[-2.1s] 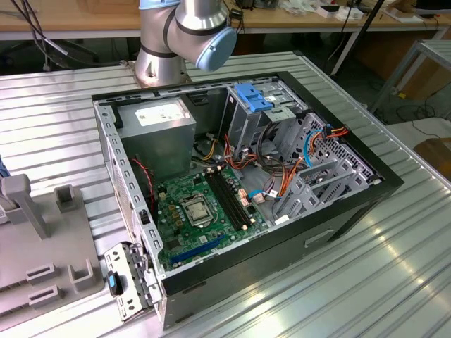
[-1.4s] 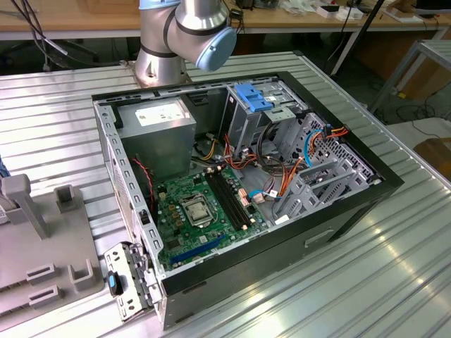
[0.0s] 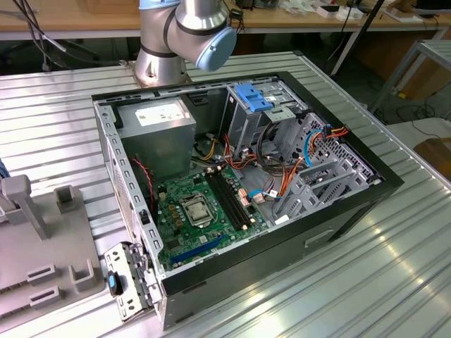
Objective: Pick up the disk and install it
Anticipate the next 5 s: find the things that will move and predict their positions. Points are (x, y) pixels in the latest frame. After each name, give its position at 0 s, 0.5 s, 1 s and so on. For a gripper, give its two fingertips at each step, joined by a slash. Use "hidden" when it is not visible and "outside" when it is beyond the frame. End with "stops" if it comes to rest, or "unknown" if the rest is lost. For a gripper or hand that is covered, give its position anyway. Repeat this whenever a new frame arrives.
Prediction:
hard disk in blue caddy: (1, 186) (1, 184) (1, 183) (1, 182) (1, 178) (1, 175) (1, 173) (0, 170) (0, 167) (0, 164) (0, 162)

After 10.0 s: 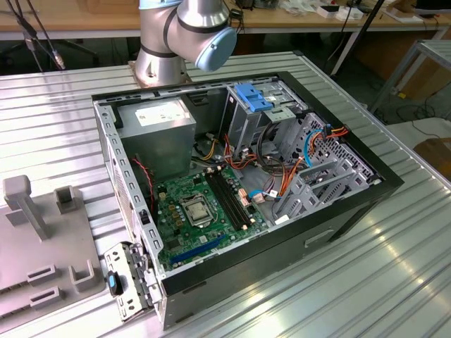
hard disk in blue caddy: hidden hidden hidden (0, 87) (0, 85) (0, 83) (0, 81) (4, 78) (23, 76) (40, 74) (57, 71)
gripper: outside outside outside outside outside outside outside outside outside outside (23, 35)/(25, 47)

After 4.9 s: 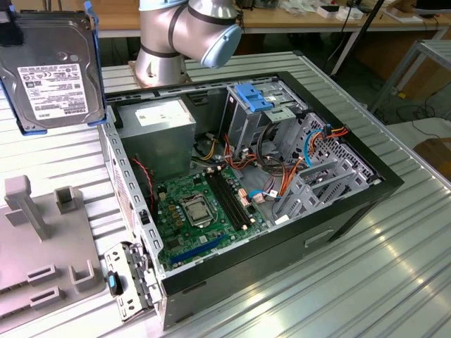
hard disk in blue caddy: (54, 72) (71, 70) (88, 68) (105, 67) (122, 65) (143, 63) (156, 61) (174, 60) (187, 59) (193, 63) (198, 67)
gripper: (18, 36)/(20, 48) (37, 35)/(40, 46) (57, 34)/(61, 45) (80, 32)/(85, 43) (104, 31)/(109, 42) (126, 30)/(132, 40) (142, 30)/(149, 39) (157, 29)/(164, 38) (171, 28)/(179, 37) (182, 28)/(190, 37) (186, 30)/(193, 40)

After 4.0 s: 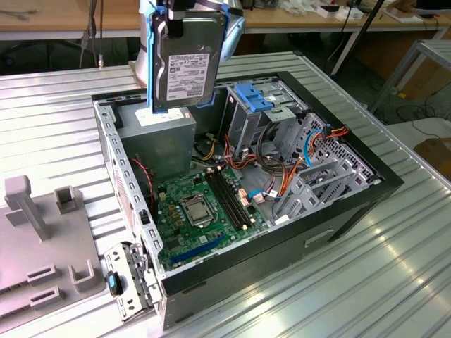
hard disk in blue caddy: (187, 59) (193, 63) (198, 67) (204, 72) (210, 76) (214, 80) (216, 83) (219, 87) (221, 90) stops
gripper: (171, 28)/(179, 37) (182, 28)/(190, 37) (186, 30)/(193, 40) (192, 41)/(200, 50) (198, 46)/(206, 57) (200, 48)/(208, 58) (202, 51)/(210, 61) (205, 56)/(214, 67) (207, 59)/(217, 70) stops

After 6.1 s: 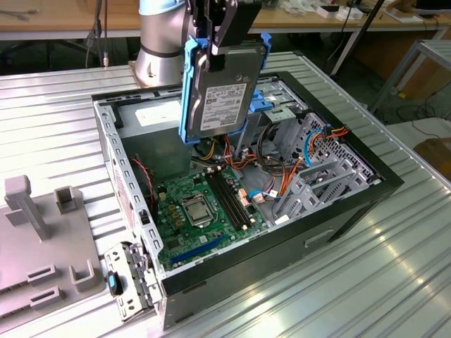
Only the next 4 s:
hard disk in blue caddy: (223, 90) (233, 89) (241, 90) (248, 95) (254, 100) (263, 100) (272, 100) (278, 107) (286, 115)
gripper: (210, 59)/(220, 70) (220, 58)/(230, 69) (230, 58)/(239, 69) (237, 65)/(247, 76) (244, 70)/(255, 81) (256, 70)/(267, 81) (263, 71)/(274, 83) (270, 77)/(282, 89) (279, 85)/(291, 97)

